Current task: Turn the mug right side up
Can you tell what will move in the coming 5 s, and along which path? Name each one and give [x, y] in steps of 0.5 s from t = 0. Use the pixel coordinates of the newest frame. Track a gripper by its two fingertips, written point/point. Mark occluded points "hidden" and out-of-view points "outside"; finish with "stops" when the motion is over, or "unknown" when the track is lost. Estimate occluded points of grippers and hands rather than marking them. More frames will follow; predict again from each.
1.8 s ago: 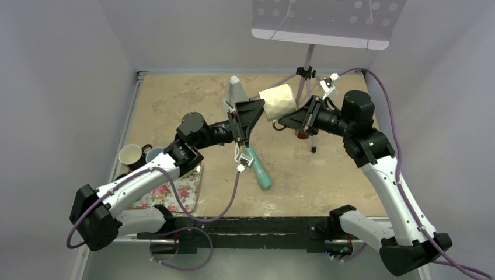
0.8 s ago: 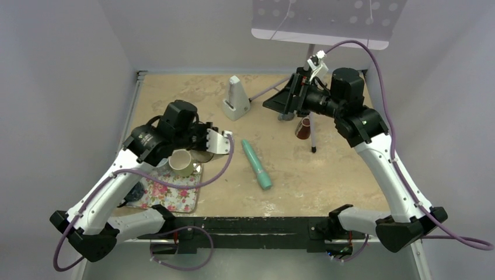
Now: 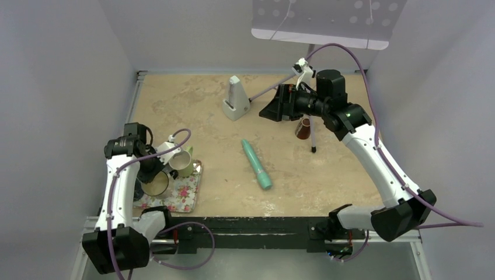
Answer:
cream mug with dark handle: [155, 183] [153, 185] [153, 186] [153, 186] [153, 186] [152, 187] [150, 191] stops
robot's left gripper: [150, 179]/[151, 180] [147, 178]/[148, 180] [146, 178]/[150, 184] [148, 172]/[153, 184] [173, 183]/[173, 186] [171, 181]/[171, 183] [164, 177]/[164, 180] [172, 175]/[172, 183] [179, 155]/[190, 169] [178, 151]/[192, 163] [178, 149]/[192, 162]
robot's right gripper: [260, 113]/[276, 110] [260, 113]/[276, 110] [260, 113]/[276, 110] [262, 115]/[277, 111] [263, 115]/[279, 111] [265, 114]/[281, 111] [265, 115]/[282, 111] [274, 108]/[294, 107] [279, 109]/[299, 112] [278, 117]/[289, 124] [285, 113]/[287, 114]

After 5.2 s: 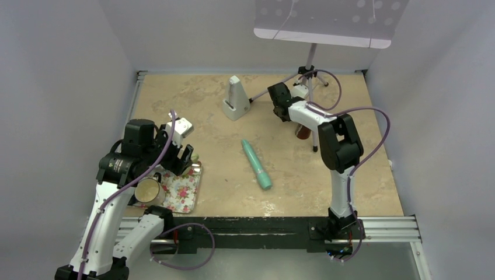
blue-grey patterned mug: hidden [277, 105] [254, 100] [231, 108] [213, 120] [191, 167] hidden hidden hidden hidden hidden
robot's left gripper: [178, 149]/[193, 162] [192, 145]/[207, 156] [218, 126]/[226, 126] [222, 115]/[226, 116] [220, 115]/[221, 115] [187, 173]/[187, 175] [173, 187]/[173, 189] [174, 182]/[173, 191] [178, 169]/[177, 187] stops
robot's right gripper: [284, 112]/[285, 113] [276, 112]/[278, 112] [257, 109]/[258, 109] [234, 116]/[235, 116] [224, 124]/[226, 124] [233, 131]/[249, 126] [239, 125]/[258, 123] [253, 122]/[276, 122] [285, 116]/[306, 119] [288, 119]/[306, 120] [278, 122]/[296, 122]

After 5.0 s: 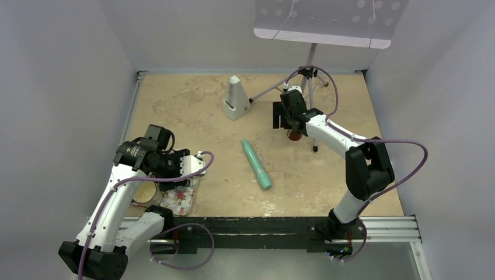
brown striped mug: [295, 131] [290, 133] [290, 133] [279, 124] [261, 109] [242, 98] [229, 98] [219, 97] [212, 119] [179, 168] [177, 182]
robot's left gripper: [180, 169]/[179, 187] [180, 167]/[180, 186] [179, 167]/[180, 185] [185, 162]/[189, 180] [208, 132]/[217, 149] [222, 113]/[227, 129] [216, 107]/[222, 132] [219, 102]/[222, 110] [211, 127]/[212, 129] [180, 180]/[179, 182] [176, 193]/[175, 194]
robot's right gripper: [276, 123]/[294, 122] [276, 119]/[298, 118] [282, 131]/[301, 130] [283, 132]/[297, 132] [265, 108]/[278, 107] [239, 101]/[242, 97] [224, 101]/[225, 96] [214, 102]/[215, 97] [219, 103]/[225, 99] [234, 101]/[249, 98] [237, 105]/[254, 103]

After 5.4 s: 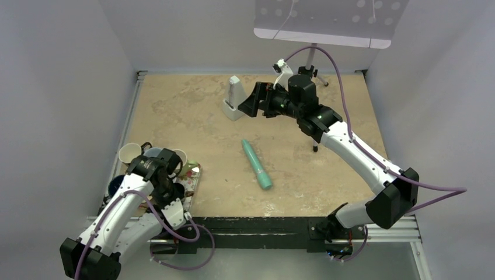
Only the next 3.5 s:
robot's left gripper: [170, 199]/[169, 200] [172, 198]/[171, 199] [178, 195]/[172, 200] [183, 186]/[171, 197] [182, 185]/[169, 196] [179, 184]/[165, 196] [187, 160]/[186, 180] [157, 129]/[181, 129]
robot's right gripper: [239, 107]/[257, 105] [244, 106]/[263, 105] [247, 106]/[265, 105] [249, 107]/[268, 106] [250, 107]/[269, 106] [251, 106]/[270, 105] [264, 107]/[285, 106] [322, 111]/[345, 118]

